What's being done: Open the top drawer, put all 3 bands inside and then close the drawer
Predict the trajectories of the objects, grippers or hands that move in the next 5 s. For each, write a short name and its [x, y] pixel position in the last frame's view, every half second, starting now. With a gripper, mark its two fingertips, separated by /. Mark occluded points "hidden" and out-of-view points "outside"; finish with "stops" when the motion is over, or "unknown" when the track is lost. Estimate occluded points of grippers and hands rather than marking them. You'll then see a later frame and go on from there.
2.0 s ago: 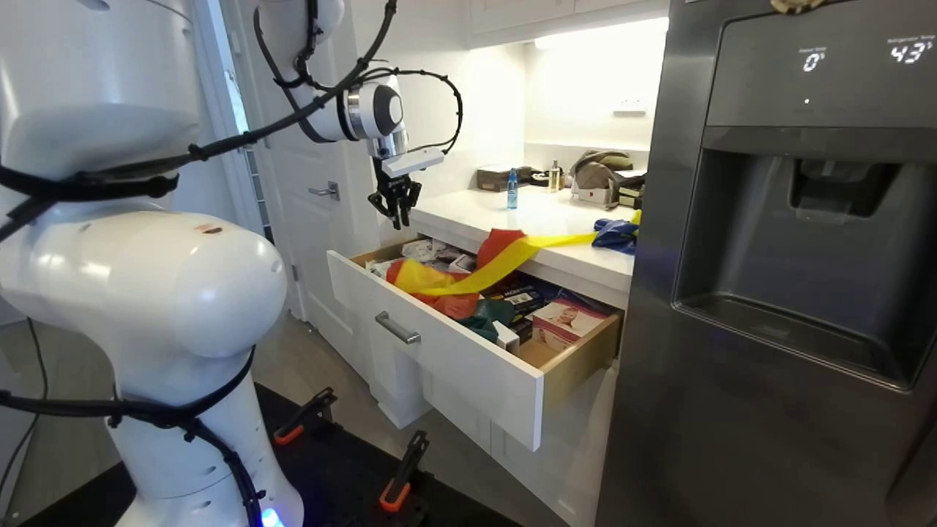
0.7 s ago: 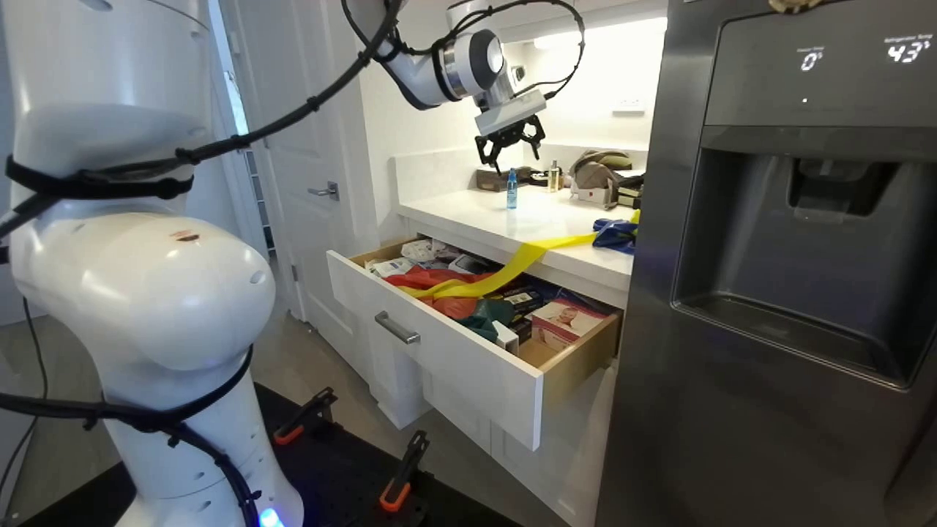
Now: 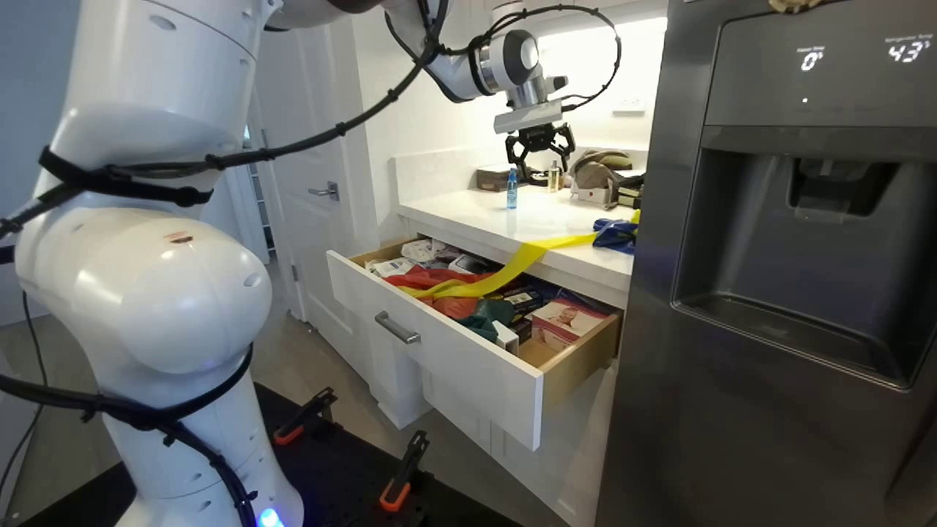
yellow resistance band: [512, 266] [512, 266] [512, 266] [512, 266] [512, 266] [519, 265] [523, 261] [513, 256] [490, 261] [465, 269] [445, 269]
blue resistance band: [618, 236] [618, 236] [618, 236] [618, 236] [618, 236] [608, 234] [593, 234] [564, 239] [518, 258] [481, 281] [480, 287]
gripper: [563, 170]/[528, 177] [595, 180]/[558, 182] [620, 203]/[583, 203] [617, 229]/[580, 227] [609, 240]/[586, 239] [587, 239]/[585, 239] [542, 216]/[541, 216] [512, 209]/[511, 209] [462, 225]/[462, 225] [419, 212]/[418, 212] [414, 191]/[414, 191]

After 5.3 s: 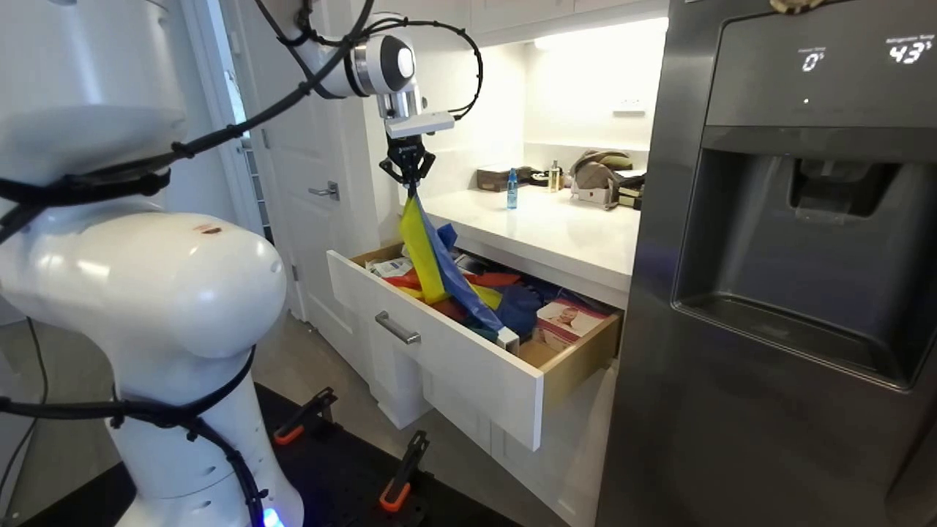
yellow resistance band: [435, 269] [444, 288] stops
gripper: [413, 197]/[413, 197] [433, 199]/[418, 202] [462, 187]/[429, 194] [467, 199]/[429, 203] [449, 218]/[405, 220] [421, 246]/[375, 251] [398, 265]/[354, 278] [391, 263]/[352, 280] [389, 288]/[350, 305] [383, 313]/[357, 325] [376, 316]/[373, 318]

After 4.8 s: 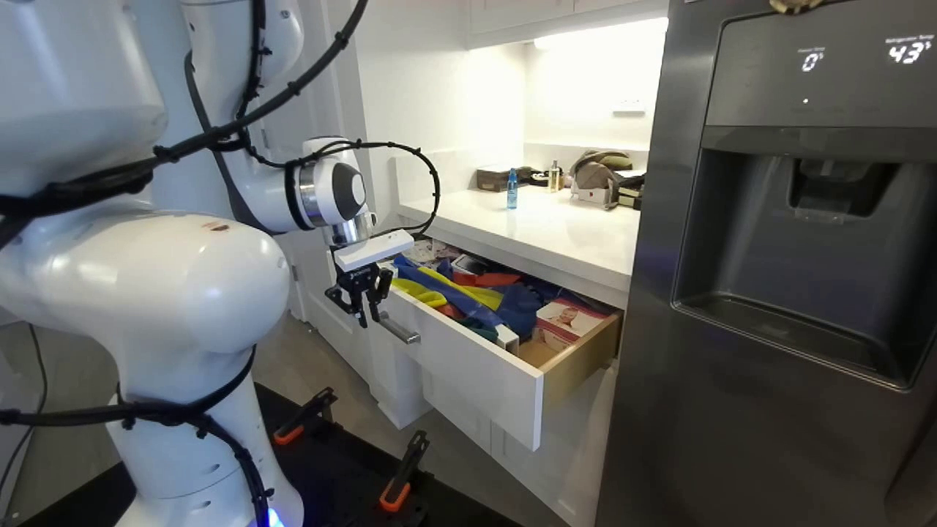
red resistance band: [455, 288] [455, 288] [457, 288] [474, 282] [493, 274] hidden hidden hidden hidden hidden hidden
yellow resistance band: [444, 290] [444, 290] [446, 289] [464, 282] [483, 274] [497, 270] hidden hidden hidden hidden hidden
blue resistance band: [488, 300] [488, 300] [489, 300] [503, 295] [517, 288] [535, 285] hidden hidden hidden hidden hidden
white drawer with metal handle: [473, 325] [473, 325] [474, 324] [486, 319] [499, 310] [511, 304] [519, 300] [524, 298] stops
gripper: [376, 320]/[365, 325] [384, 311]/[383, 311] [399, 307]/[399, 307] [419, 301]/[419, 301] [442, 290]/[442, 290] [470, 276]/[469, 276] [485, 284]/[484, 284] [493, 283]/[493, 284] [497, 282]/[496, 282] [500, 282]/[497, 287] [500, 261]/[490, 276]

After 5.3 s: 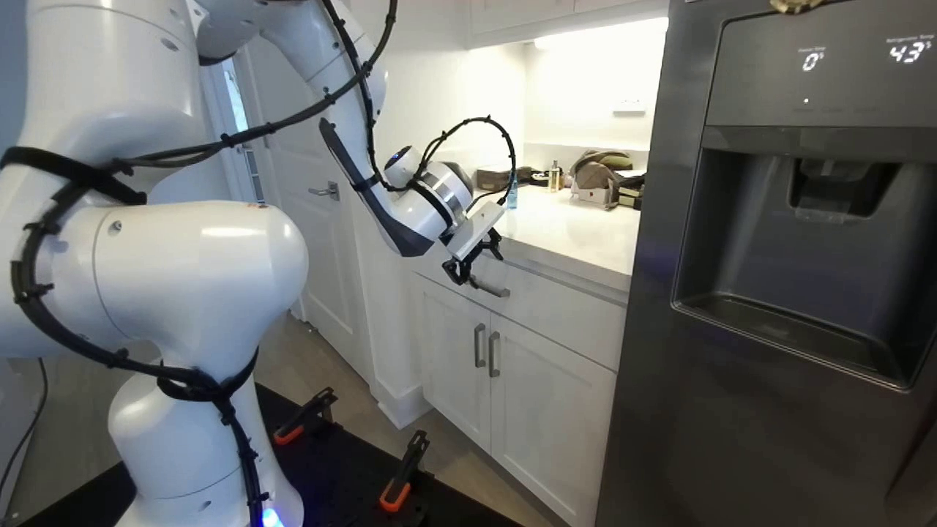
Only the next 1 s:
gripper: [497, 258]/[477, 284] [477, 278]/[446, 298] [458, 197]/[419, 210]

